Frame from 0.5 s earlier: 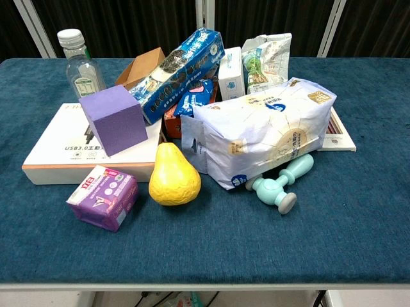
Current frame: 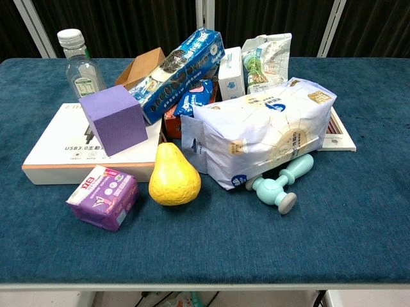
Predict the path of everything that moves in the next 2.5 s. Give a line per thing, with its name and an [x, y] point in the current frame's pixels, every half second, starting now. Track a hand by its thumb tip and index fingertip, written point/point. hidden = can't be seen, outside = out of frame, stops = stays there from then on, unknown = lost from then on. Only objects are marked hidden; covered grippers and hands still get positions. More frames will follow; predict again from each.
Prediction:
large lavender soft package: [258, 132] [258, 132] [258, 132] [258, 132] [258, 136] [264, 86]
right robot hand: outside outside [322, 136]/[266, 61] [283, 157]/[232, 92] [276, 155]/[242, 104] [278, 110]/[251, 49]

